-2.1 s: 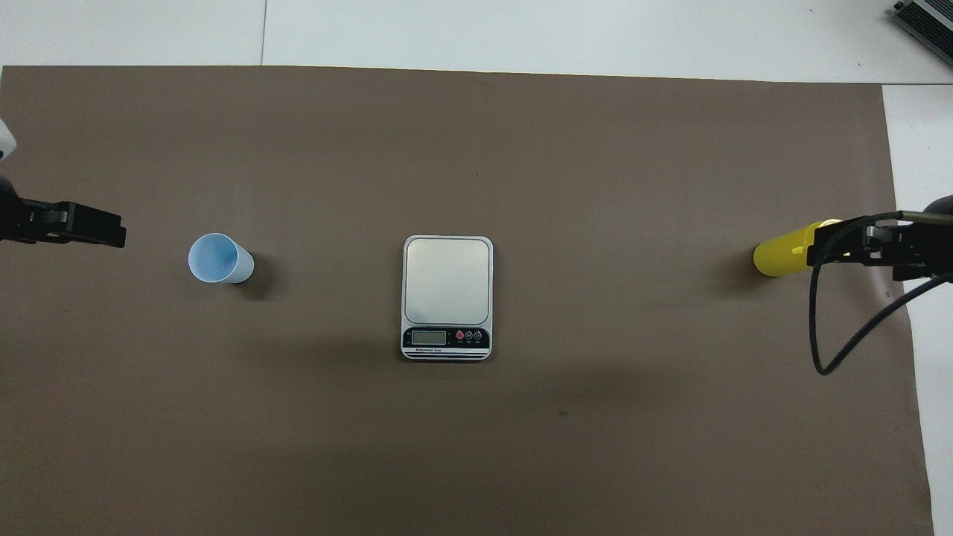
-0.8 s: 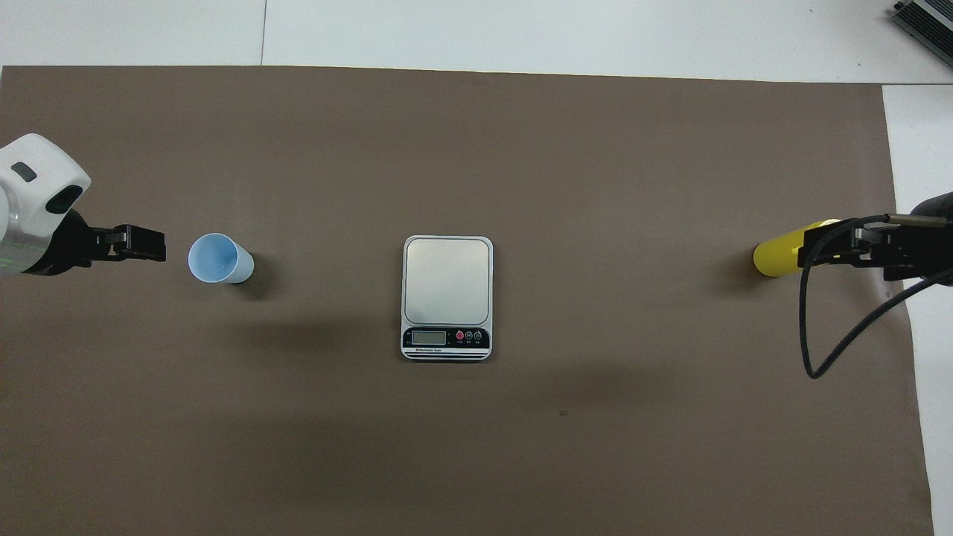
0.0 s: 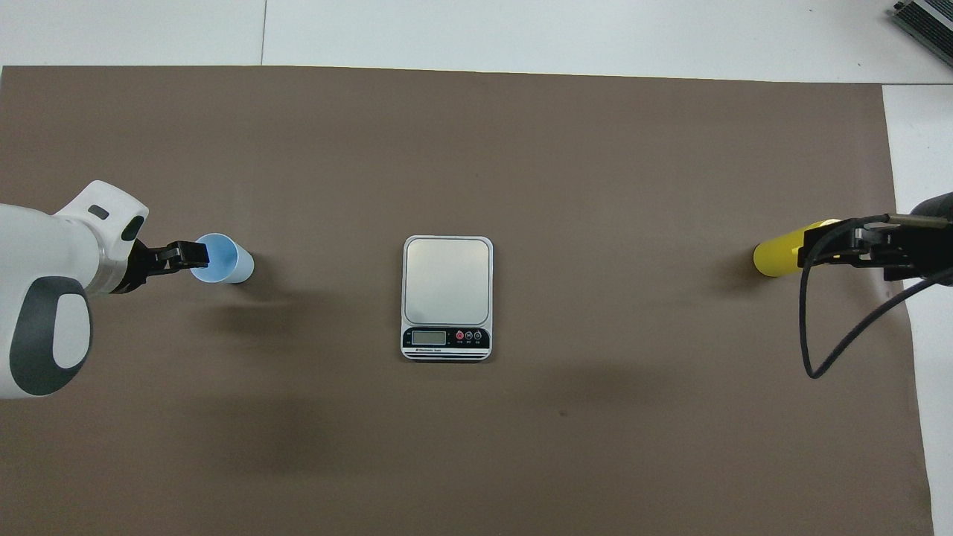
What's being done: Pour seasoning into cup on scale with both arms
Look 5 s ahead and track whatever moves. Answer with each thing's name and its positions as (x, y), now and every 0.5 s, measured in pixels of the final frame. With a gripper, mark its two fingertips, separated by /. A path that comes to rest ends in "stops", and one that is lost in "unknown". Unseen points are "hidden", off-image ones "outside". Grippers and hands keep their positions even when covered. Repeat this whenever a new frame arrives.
light blue cup: (220, 259) (220, 259) (220, 259) (217, 253) (247, 244) (352, 252) (431, 266) (446, 268) (443, 264) stops
robot's left gripper: (198, 259)/(140, 274) (212, 258)/(158, 276) (221, 267)/(182, 280) (206, 267)/(204, 268) (204, 242)/(202, 243) (338, 258)/(336, 258) (423, 275)/(421, 275) (427, 271)/(424, 271) (425, 267)/(423, 268) (427, 265)/(424, 266) (435, 254)/(393, 265)

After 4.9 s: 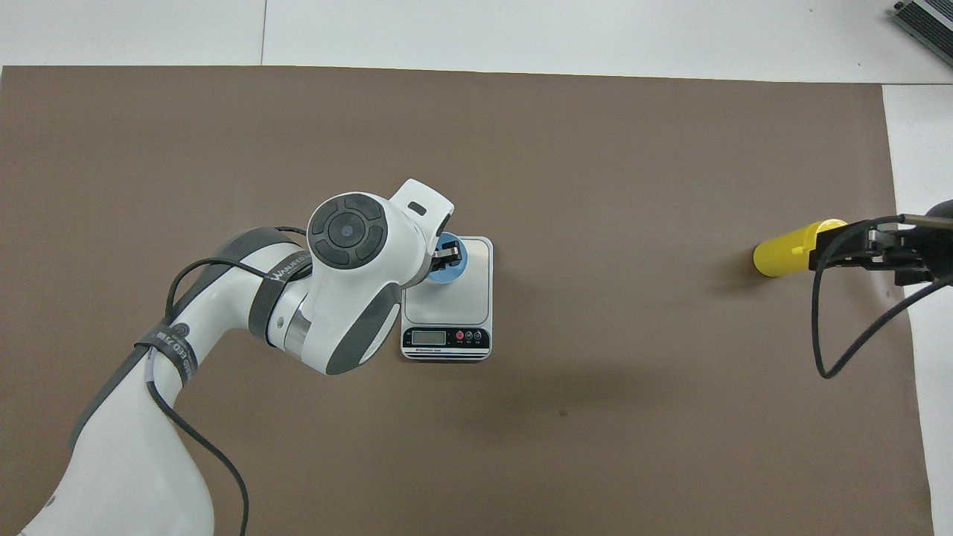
yellow squeeze bottle: (804, 249) (804, 249) (804, 249) (804, 249) (804, 249) (804, 249) (804, 249) (804, 249) (801, 248) (803, 238) (772, 188)
robot's left gripper: (439, 261)/(408, 268) (362, 226)/(302, 242) (248, 230)/(180, 238) (163, 253)/(88, 252) (116, 250)/(32, 247) (106, 247)/(20, 245) (112, 253)/(28, 252) stops
robot's right gripper: (896, 275)/(815, 261) (899, 274)/(818, 260) outside/(883, 217) outside/(923, 178) (930, 244)/(890, 194) (877, 256)/(846, 209) (835, 272)/(810, 223) (814, 278)/(792, 227) (801, 272)/(786, 229) (799, 257)/(789, 223) (764, 206)/(758, 174)

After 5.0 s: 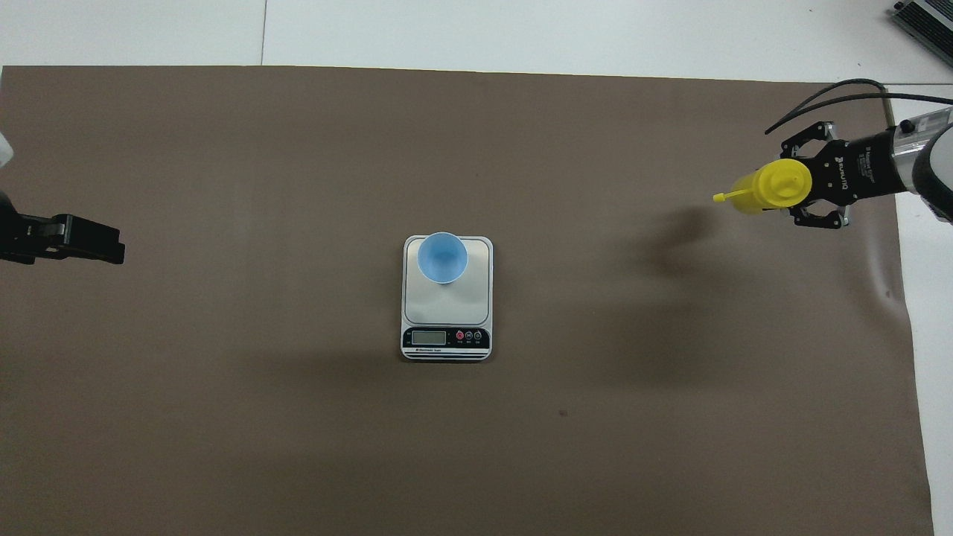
yellow squeeze bottle: (771, 186) (681, 142) (600, 136) (546, 138) (519, 140) (495, 149) (484, 128) (469, 109) (455, 101) (436, 120) (433, 132)
robot's right gripper: (763, 204)/(757, 172) (678, 158)/(676, 123) (599, 144)/(594, 110) (551, 146)/(539, 116) (526, 147)/(507, 122) (506, 151)/(480, 135) (499, 126)/(469, 112) (484, 108)/(453, 98) (471, 93)/(438, 86) (446, 112)/(413, 111) (447, 124)/(415, 125)

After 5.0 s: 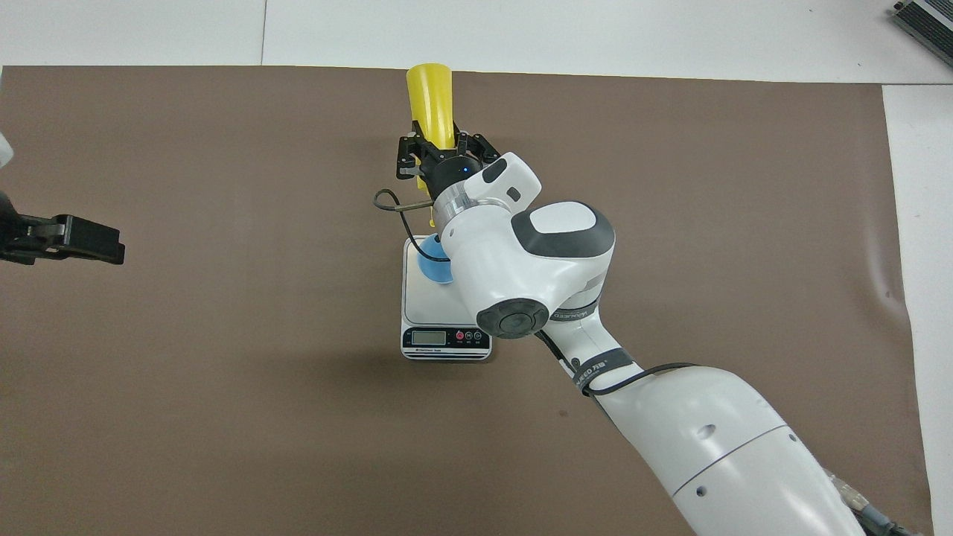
yellow squeeze bottle: (433, 132) (432, 131) (441, 99) (499, 69) (549, 103) (599, 136) (670, 200) (752, 226) (790, 247) (827, 246) (840, 249)
robot's right gripper: (447, 124)/(415, 125) (444, 125)/(412, 123) (450, 98)/(418, 88) (517, 69)/(493, 44) (563, 95)/(540, 68) (615, 137)/(588, 115) (679, 204)/(655, 178) (752, 240)/(739, 208) (782, 265)/(776, 235) (823, 263)/(823, 227) (880, 255)/(888, 194)

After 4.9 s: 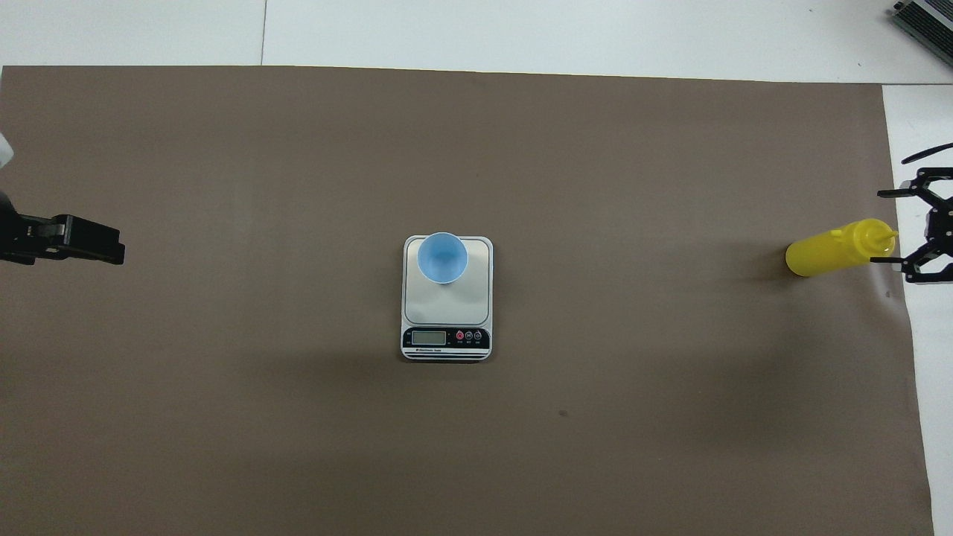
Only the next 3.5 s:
robot's right gripper: (873, 256)/(880, 196) (898, 268)/(891, 203) (840, 271)/(791, 232) (837, 257)/(772, 233) (884, 284)/(804, 263) (903, 265)/(815, 250) stops

